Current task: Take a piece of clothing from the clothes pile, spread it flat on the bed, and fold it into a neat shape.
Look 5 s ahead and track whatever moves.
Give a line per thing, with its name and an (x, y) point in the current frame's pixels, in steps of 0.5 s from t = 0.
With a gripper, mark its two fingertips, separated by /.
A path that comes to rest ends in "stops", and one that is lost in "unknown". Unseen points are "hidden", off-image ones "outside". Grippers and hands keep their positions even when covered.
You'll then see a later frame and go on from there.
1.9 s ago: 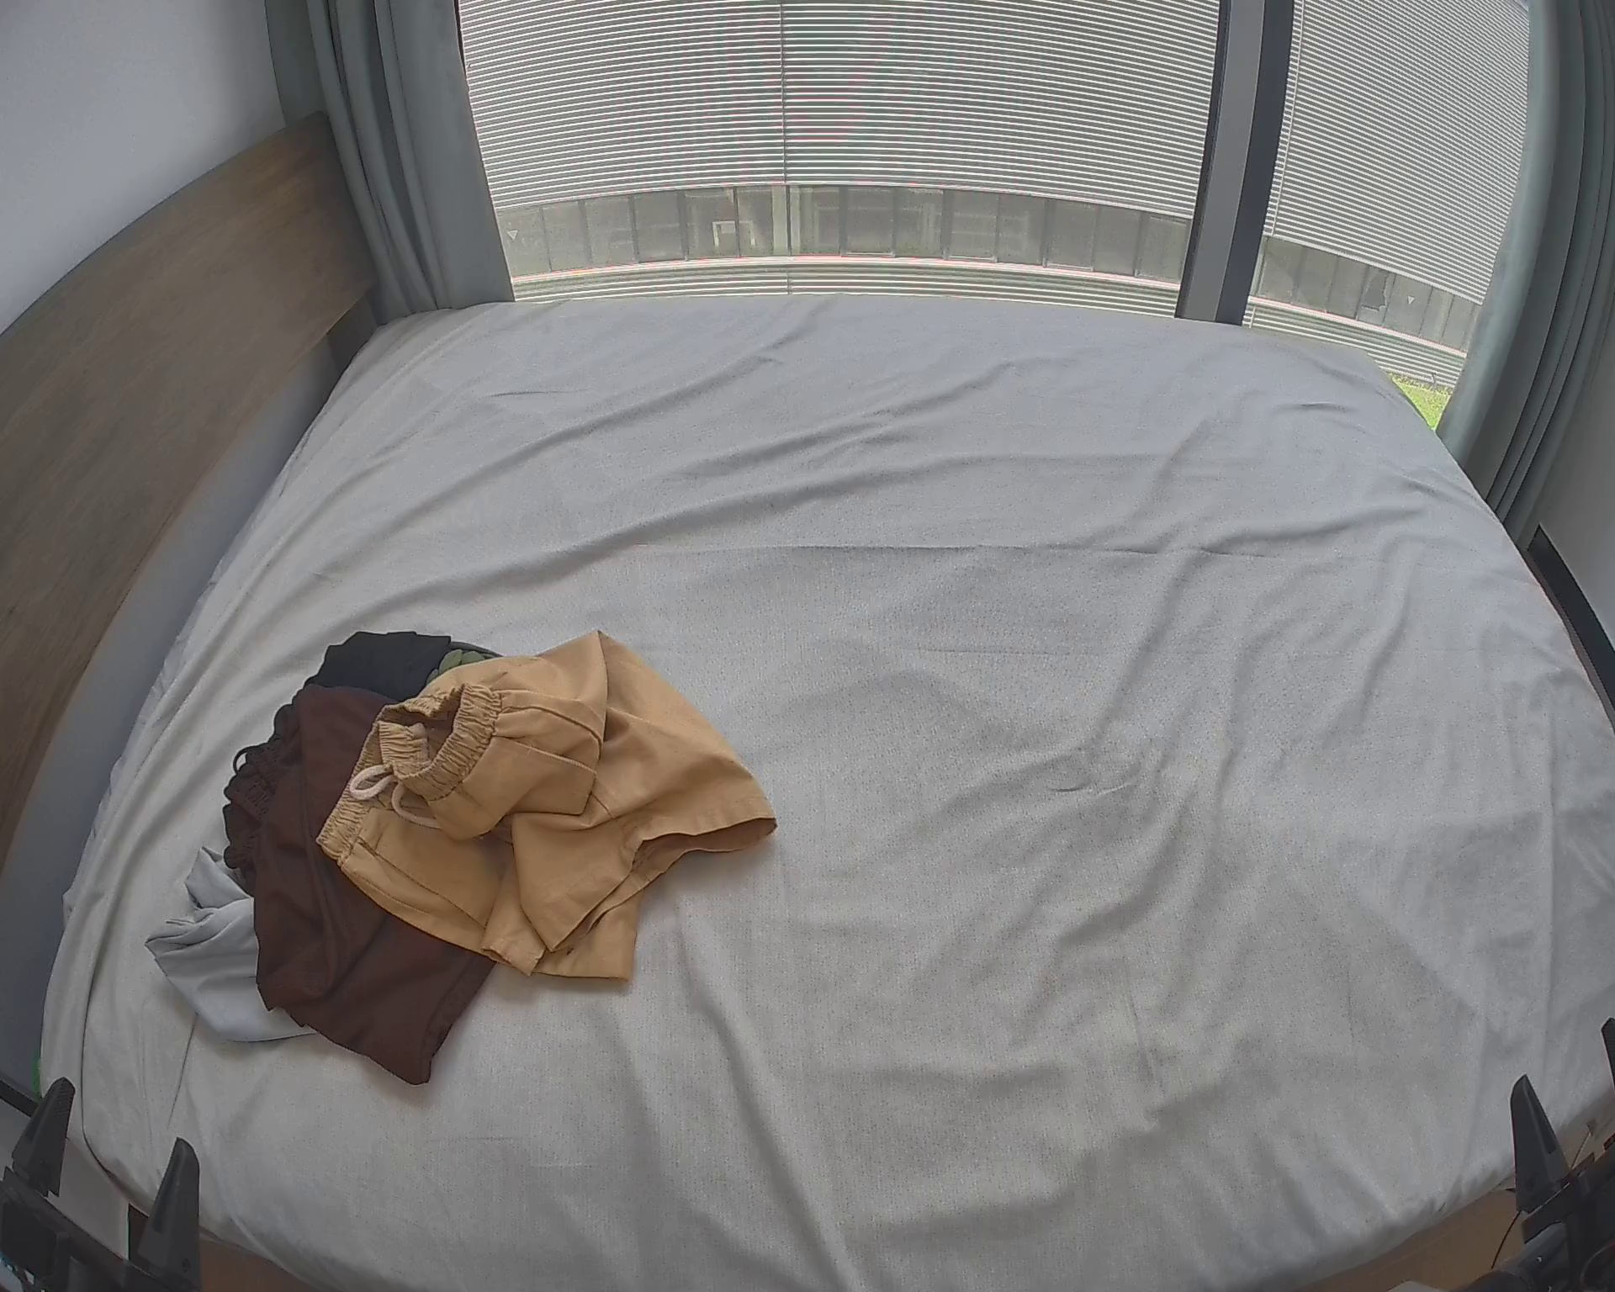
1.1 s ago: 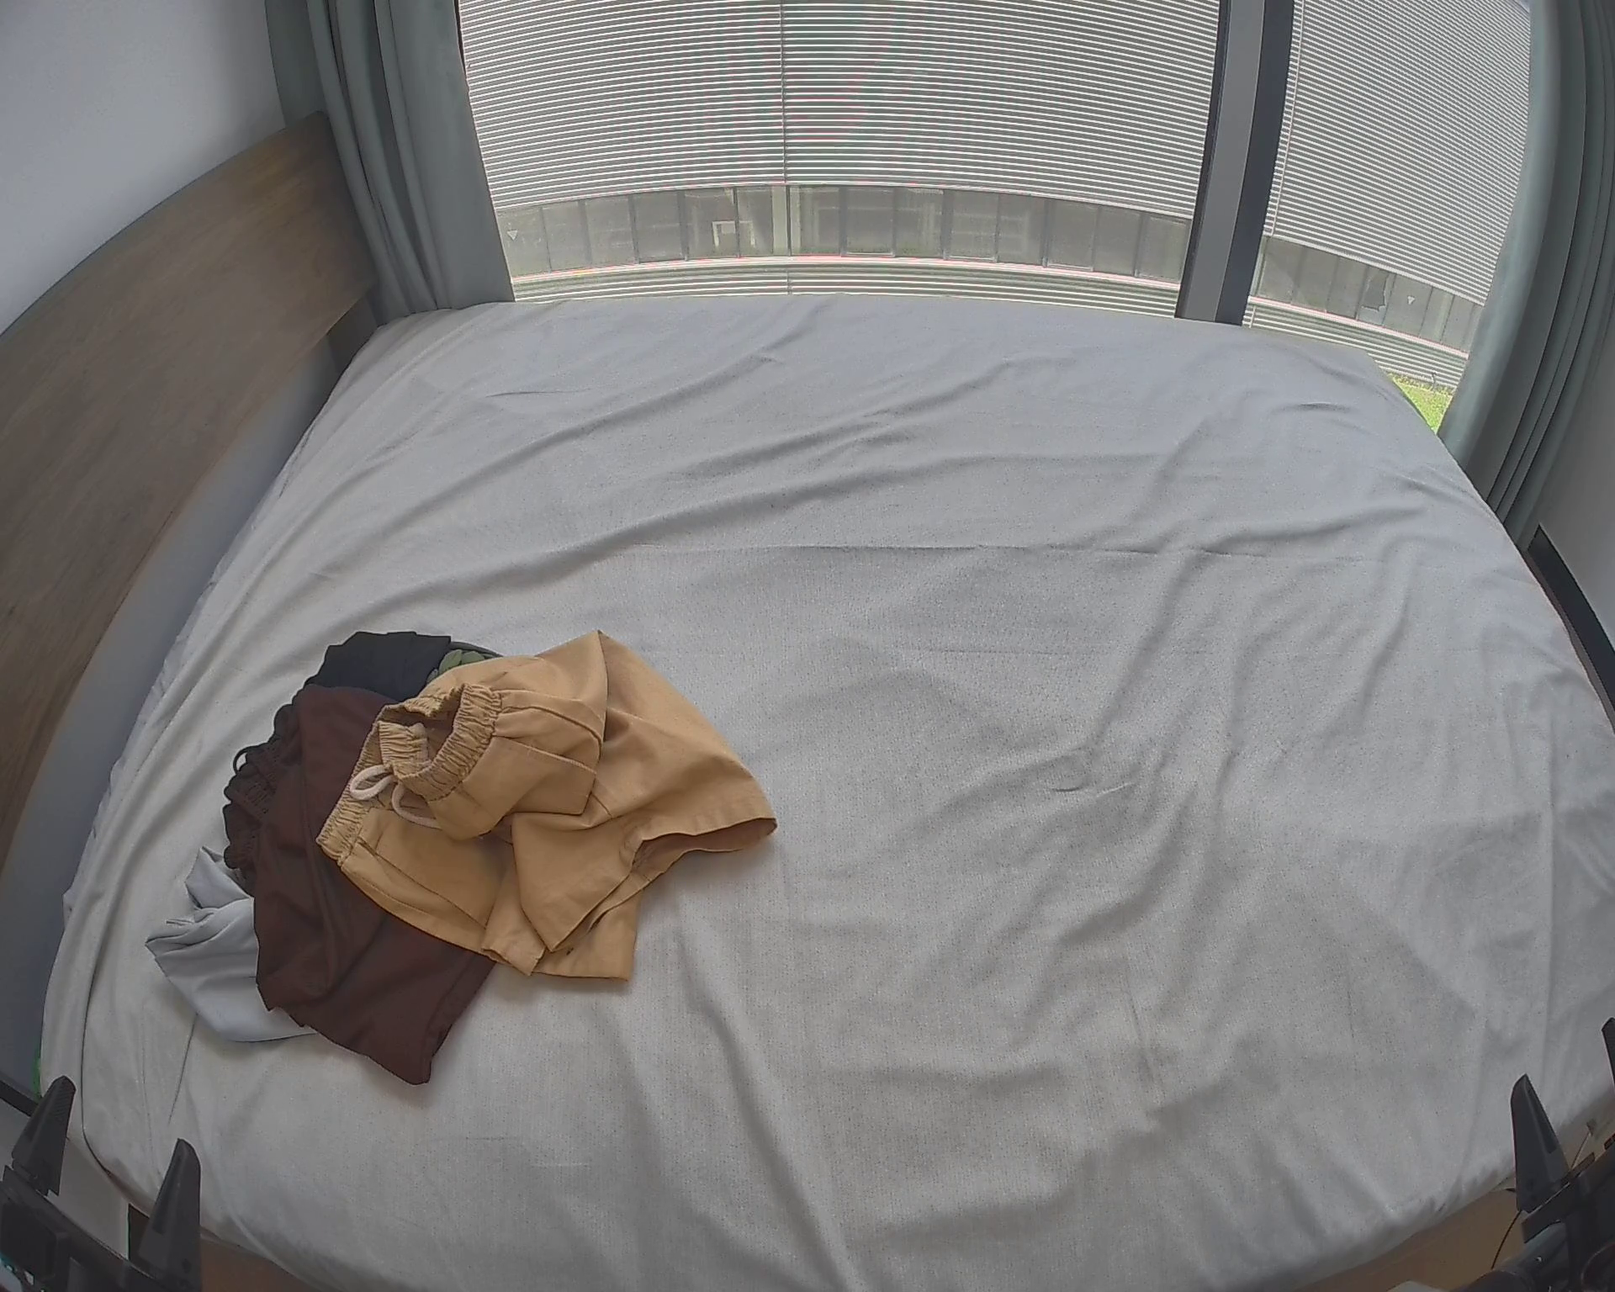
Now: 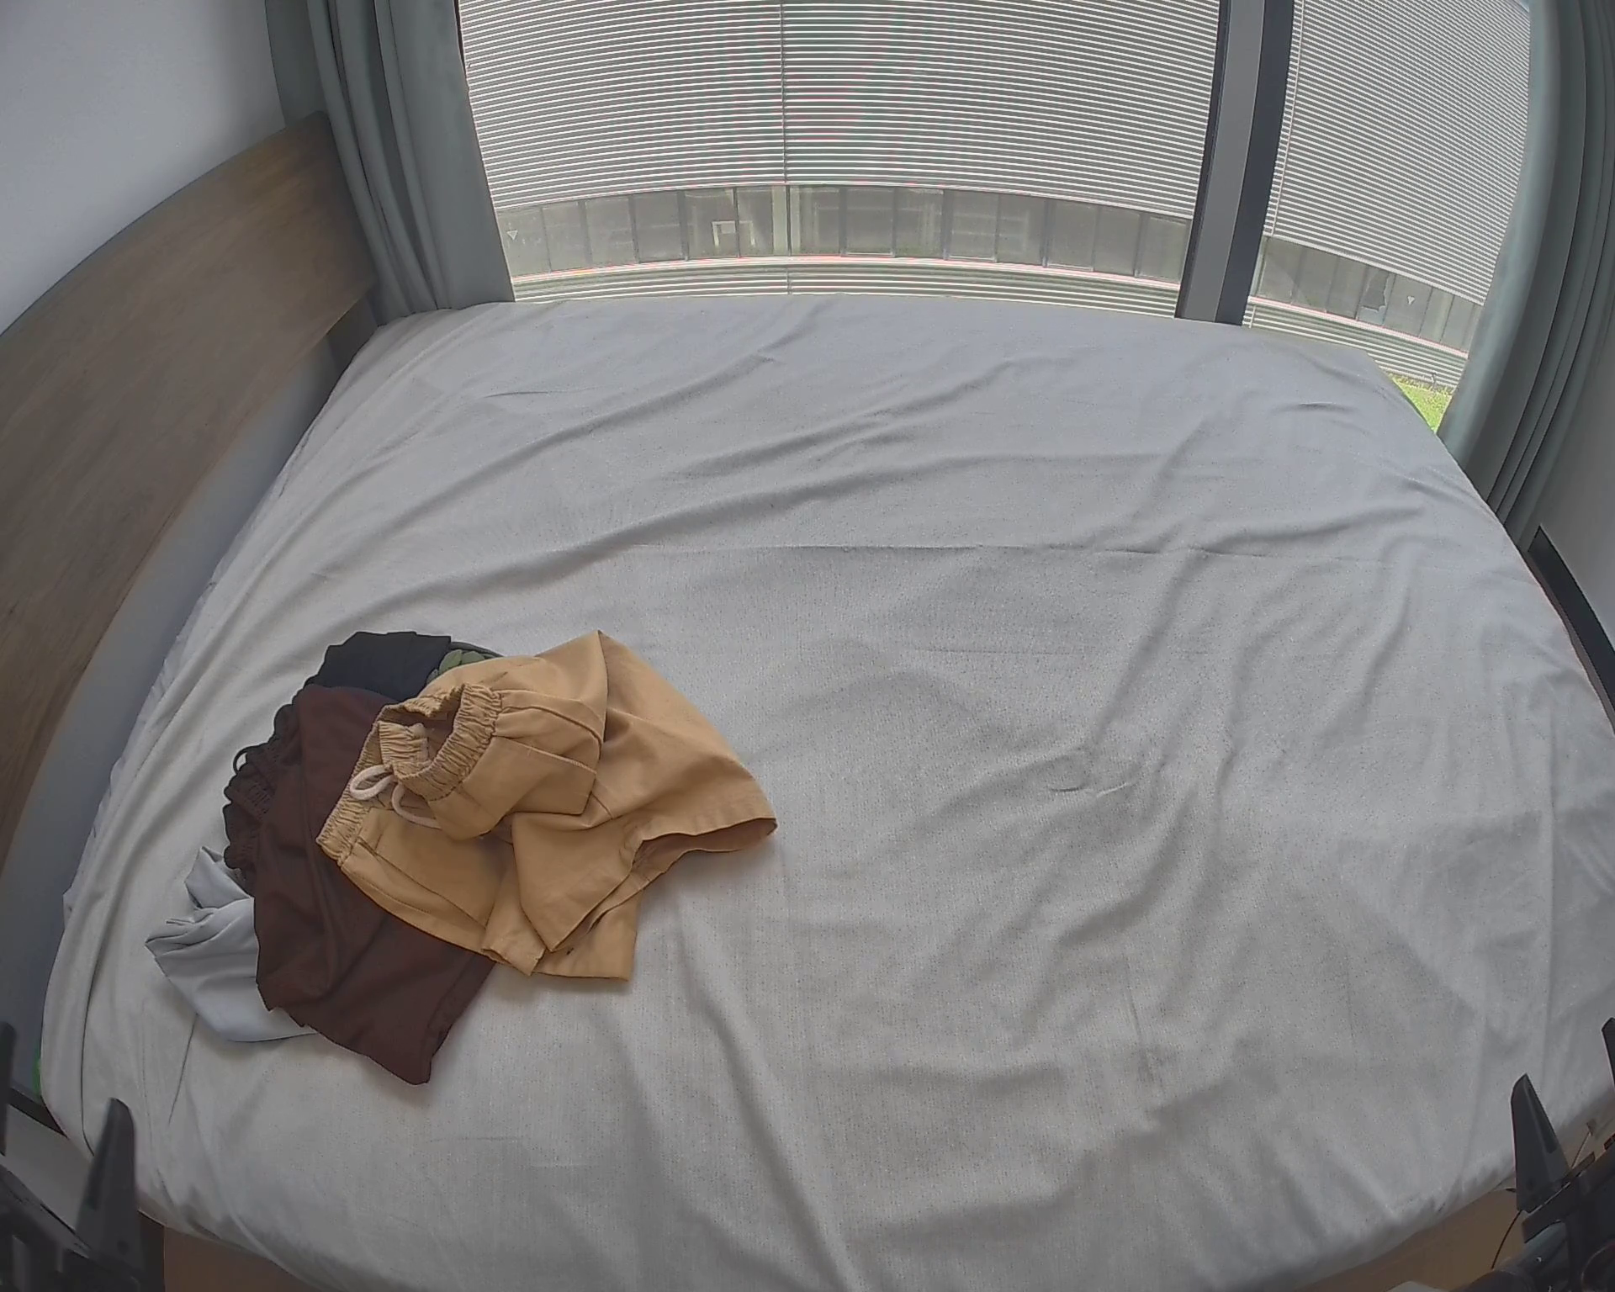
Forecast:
robot's left gripper: (17, 1029)/(124, 1107) (36, 916)/(127, 995) (134, 761)/(237, 796) (228, 717)/(334, 715) (278, 742)/(380, 733) (318, 710)/(417, 698) (363, 705)/(459, 690) (401, 710)/(492, 698) (430, 709)/(518, 697) (466, 718)/(550, 709) (488, 729)/(569, 723)

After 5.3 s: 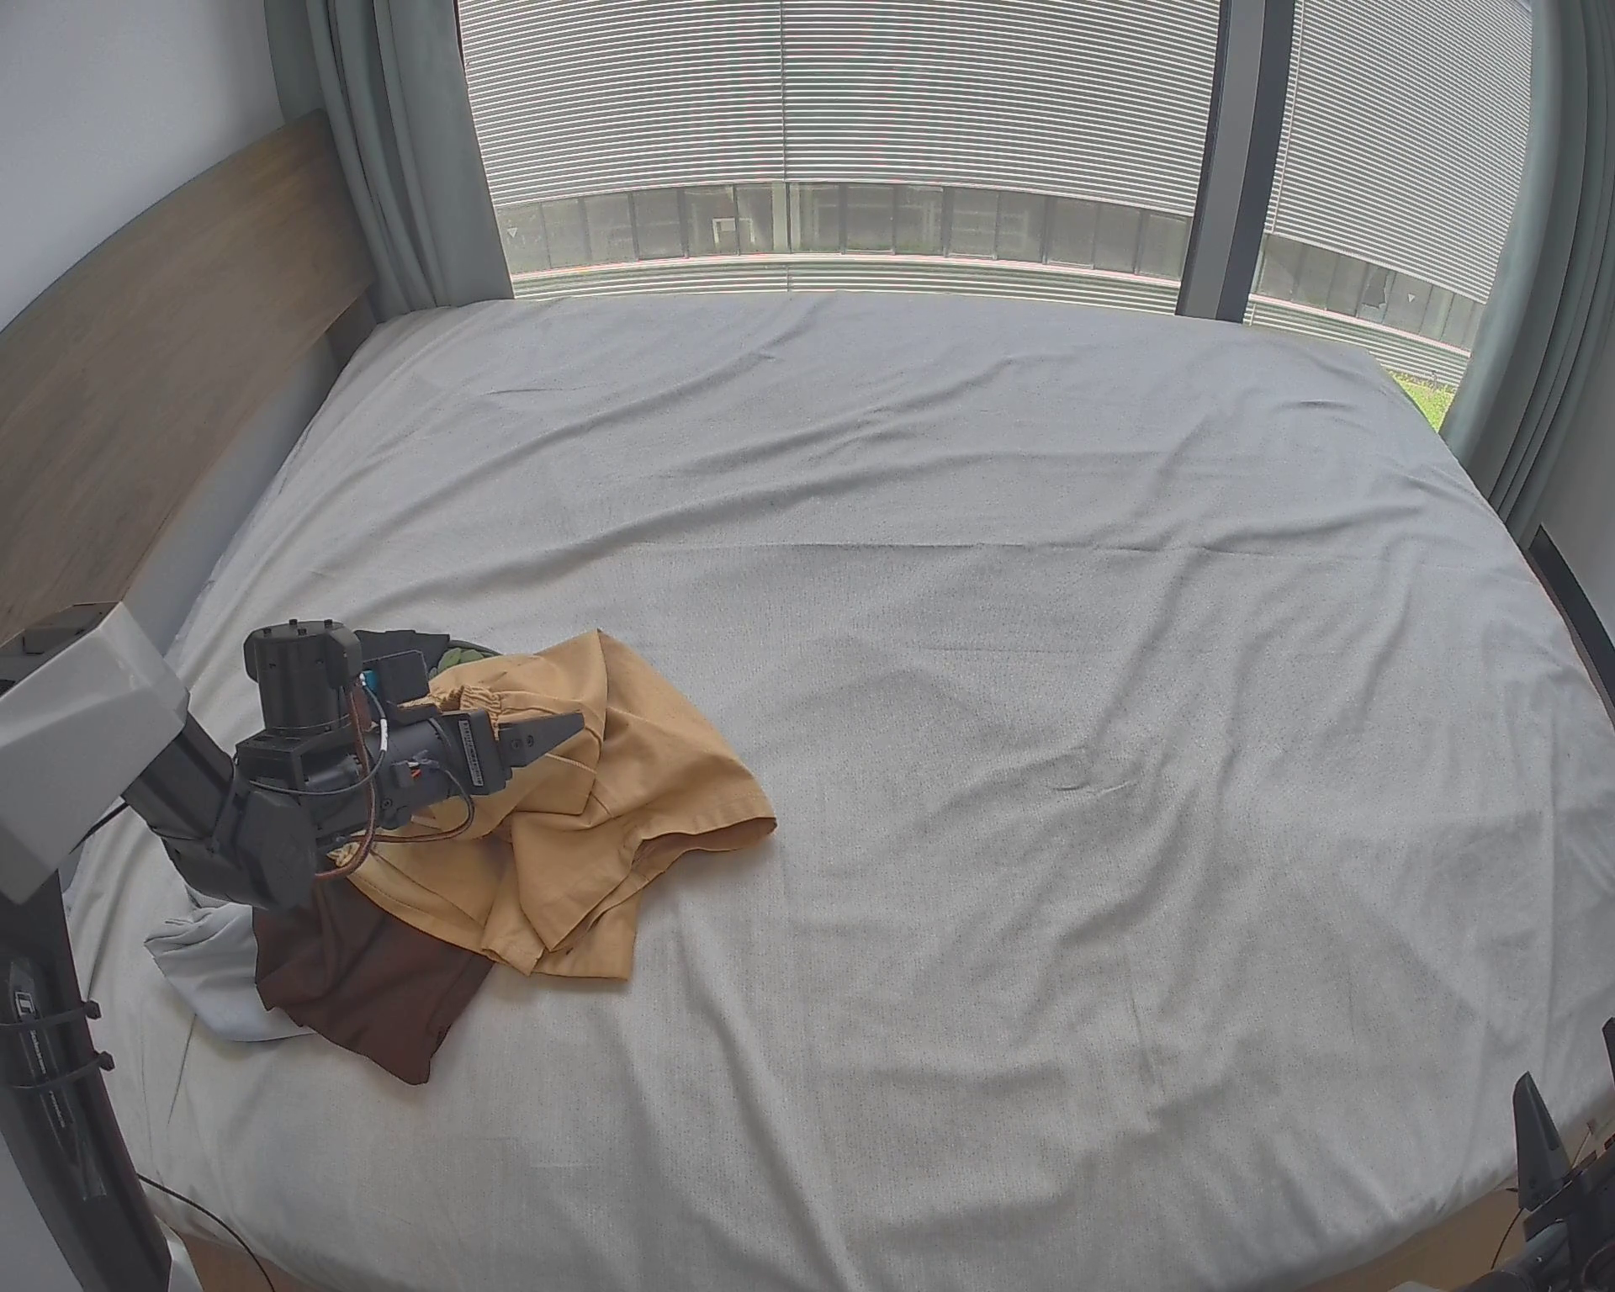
tan drawstring shorts: (548, 805) (550, 803) (550, 800) (554, 798) (557, 791) (566, 786) (633, 768) (736, 741) (840, 714) (959, 719) (1067, 719)
robot's left gripper: (497, 723)/(577, 718) (536, 725)/(545, 724) (532, 705)/(537, 704) (496, 681)/(499, 677) (471, 626)/(472, 621) (535, 619)/(535, 613) (611, 558)/(610, 550) (702, 462)/(699, 452) (872, 389)/(868, 377) (1059, 292)/(1055, 277) (1094, 312)/(1090, 299)

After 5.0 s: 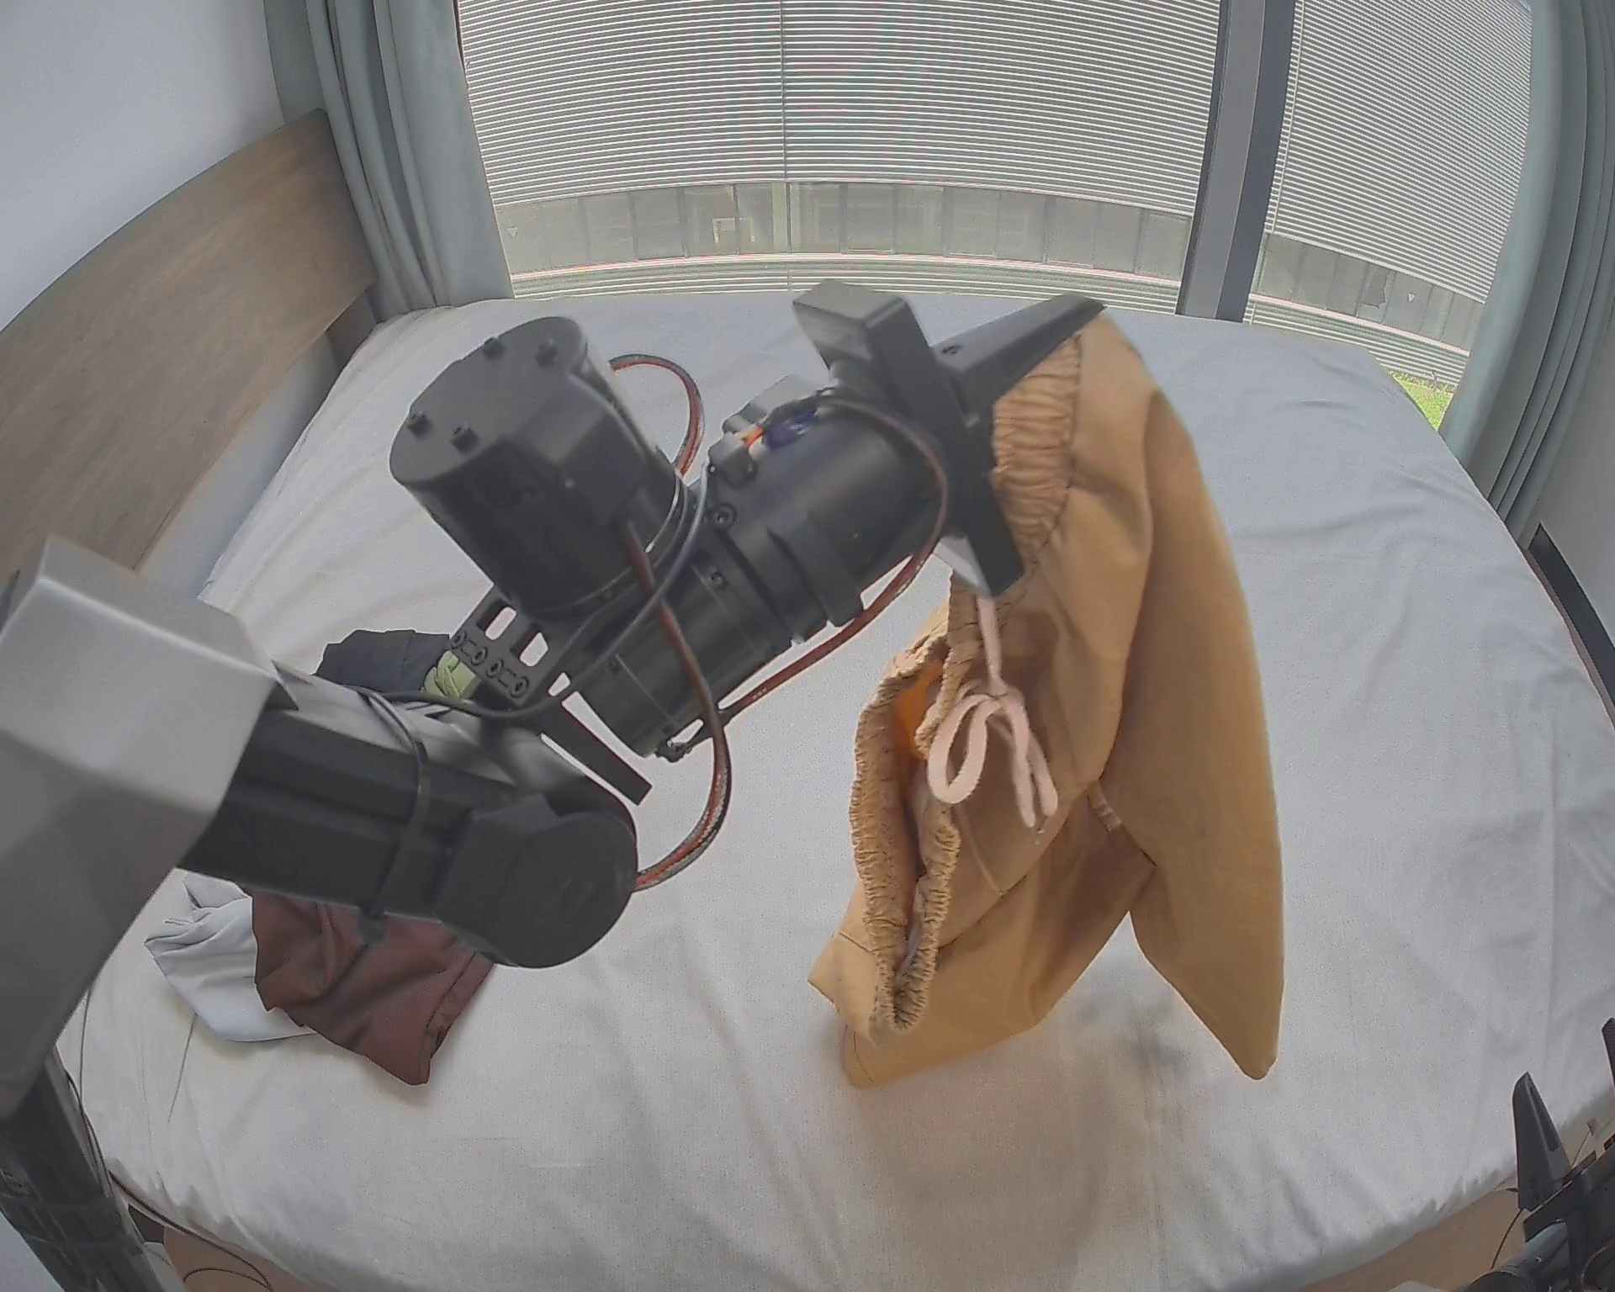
tan drawstring shorts: (1067, 719) (853, 770) (814, 817) (790, 849) stops
robot's left gripper: (1094, 312)/(1090, 299) (795, 416)/(791, 407) (691, 516)/(690, 508) (675, 654)/(677, 650) (637, 687)/(640, 683) (631, 686)/(633, 682) (629, 681)/(631, 677) (628, 666)/(630, 662) (637, 642)/(640, 637) (640, 656)/(642, 653) (640, 661)/(642, 657)
robot's right gripper: (1530, 1069)/(1611, 1019) (1530, 1069)/(1611, 1019) (1530, 1069)/(1611, 1019) (1530, 1069)/(1611, 1019) (1529, 1070)/(1612, 1018) outside (1601, 779)/(1599, 745) (1287, 607)/(1339, 620) (1130, 681)/(1201, 696) (1064, 720)/(1131, 746) (1024, 766)/(1089, 795)

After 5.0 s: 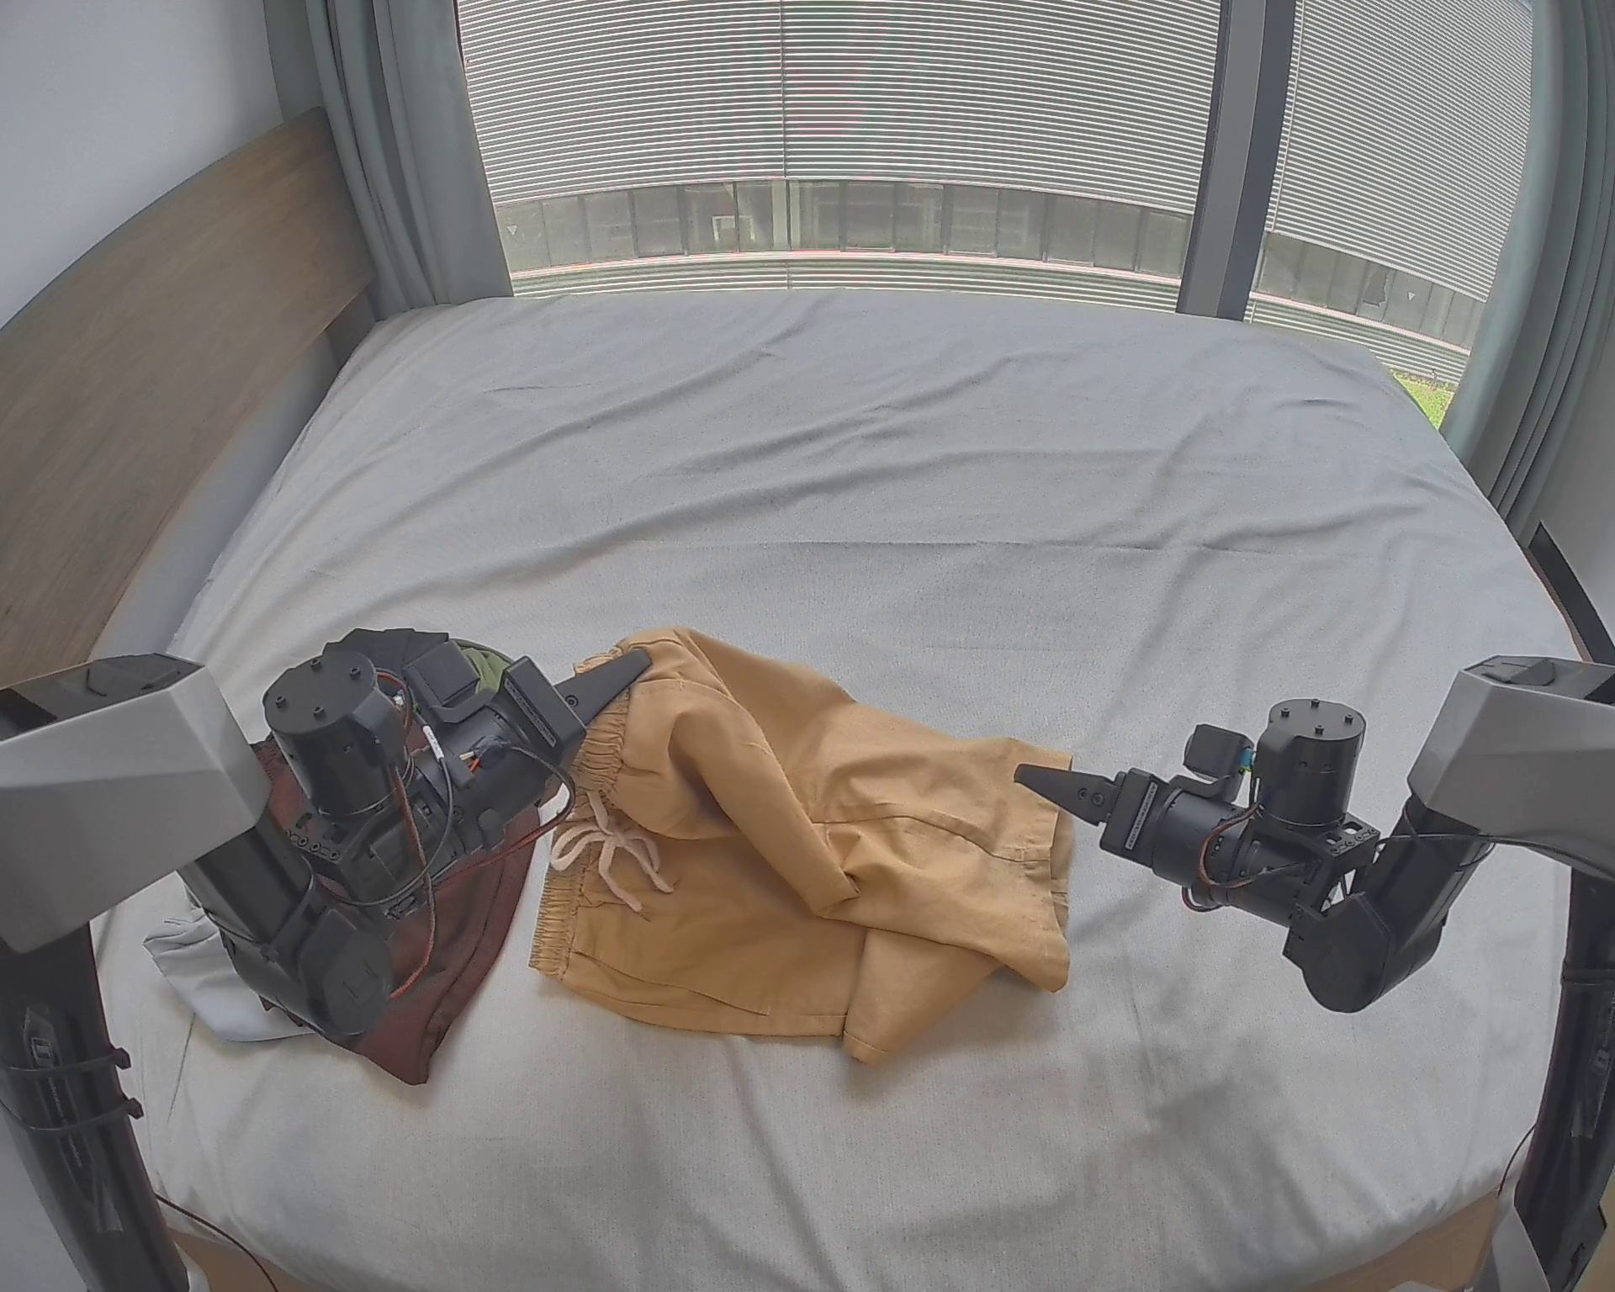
tan drawstring shorts: (790, 853) (790, 853) (790, 853) (790, 853) (790, 853) (791, 852) (797, 844) (808, 829) (819, 814) (836, 794) (850, 781)
robot's left gripper: (640, 661)/(642, 657) (634, 664)/(636, 660) (631, 662)/(634, 659) (632, 664)/(635, 660) (633, 664)/(636, 660) (635, 664)/(637, 660) (628, 657)/(630, 653) (614, 636)/(616, 632) (588, 617)/(590, 614) (557, 593)/(560, 590) (550, 591)/(553, 587)
robot's right gripper: (1024, 766)/(1089, 795) (1001, 803)/(1068, 831) (980, 819)/(1042, 852) (958, 809)/(1009, 847) (962, 801)/(1004, 844) (985, 830)/(988, 833) (1036, 764)/(1038, 766) (1081, 715)/(1082, 717) (1126, 668)/(1128, 670) (1175, 608)/(1176, 610) (1214, 546)/(1214, 549)

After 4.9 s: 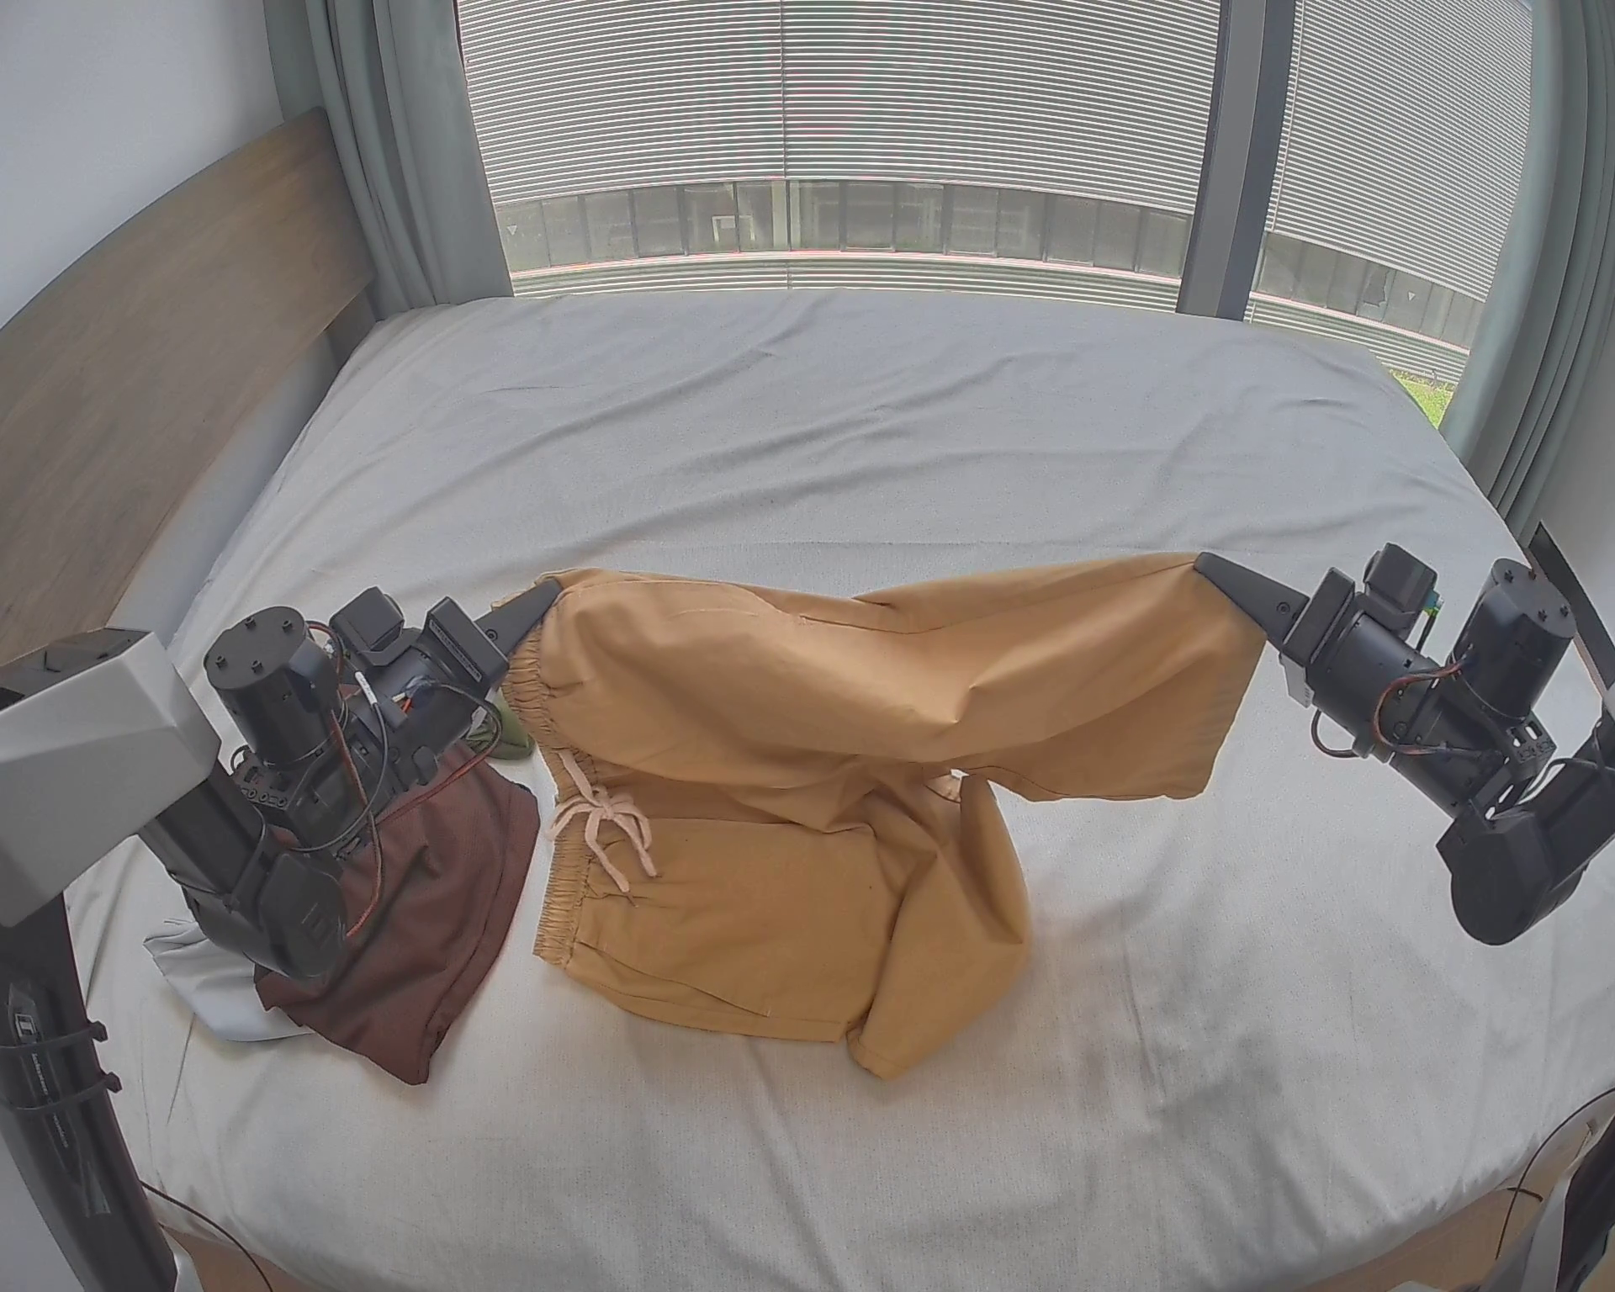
tan drawstring shorts: (848, 782) (856, 774) (852, 771) (845, 768) (838, 770) (831, 774) (825, 770) (823, 775) (823, 772) (823, 767) (813, 790)
robot's left gripper: (551, 591)/(553, 587) (540, 591)/(542, 587) (543, 600)/(545, 597) (538, 591)/(540, 587) (536, 571)/(538, 568) (549, 573)/(552, 570) (557, 558)/(560, 555) (569, 565)/(571, 562) (571, 570)/(573, 568) (568, 572)/(571, 569) (552, 585)/(593, 541)
robot's right gripper: (1204, 557)/(1205, 559) (1226, 546)/(1227, 549) (1223, 567)/(1225, 569) (1198, 575)/(1199, 577) (1180, 564)/(1182, 566) (1154, 570)/(1155, 572) (1133, 570)/(1134, 572) (1115, 571)/(1117, 573) (1107, 557)/(1109, 559) (1103, 539)/(1105, 541) (1090, 509)/(1124, 537)

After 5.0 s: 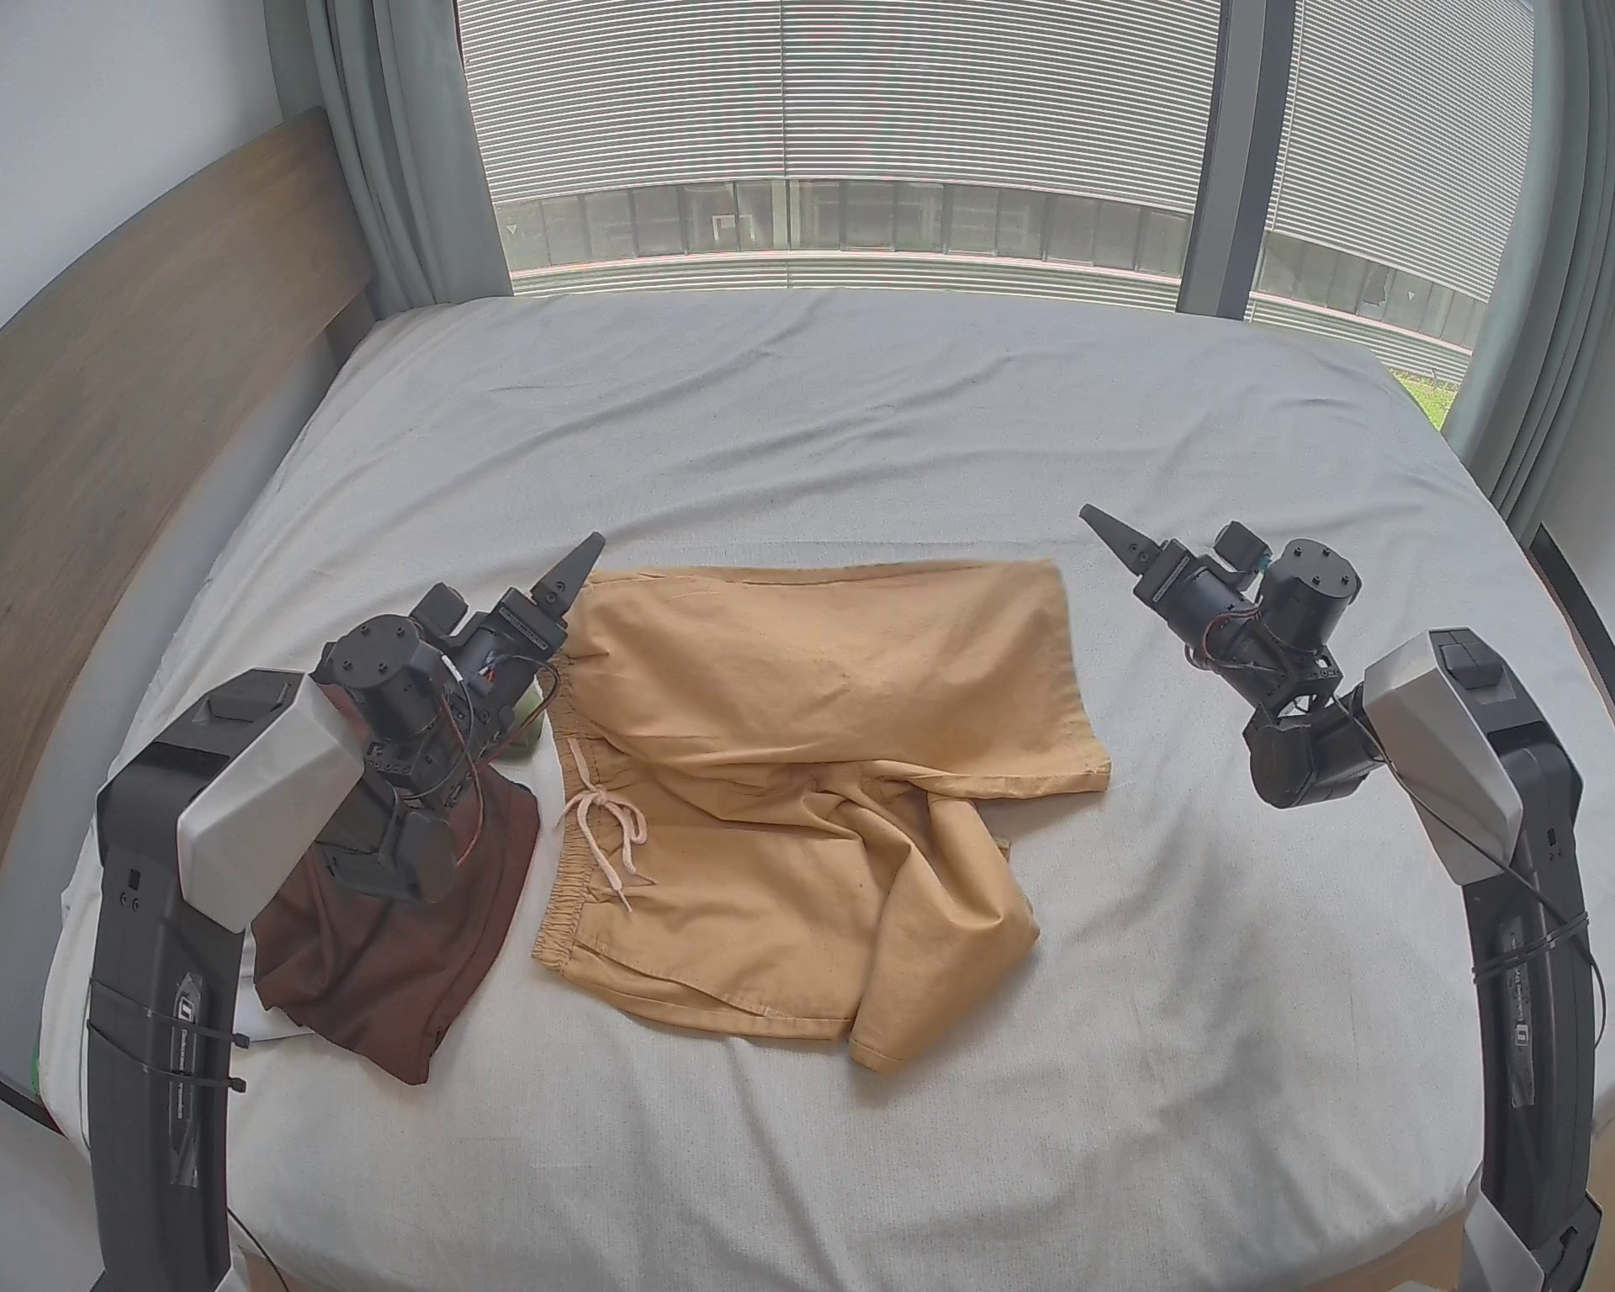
tan drawstring shorts: (813, 790) (810, 813) stops
robot's left gripper: (552, 585)/(593, 541) (543, 614)/(589, 559) (488, 655)/(543, 600) (512, 694)/(575, 657) (530, 704)/(594, 670) (533, 704)/(598, 670) (534, 706)/(599, 672) (535, 708)/(600, 674) (537, 713)/(601, 678) stops
robot's right gripper: (1090, 509)/(1124, 537) (1093, 554)/(1139, 587) (1068, 682)/(1124, 707) (1034, 833)/(1097, 855) (999, 869)/(1059, 905) (968, 869)/(1022, 915) (961, 828)/(1005, 881) (971, 817)/(1012, 869) (998, 832)/(1039, 891) (990, 830)/(1033, 901) (972, 817)/(1004, 882)

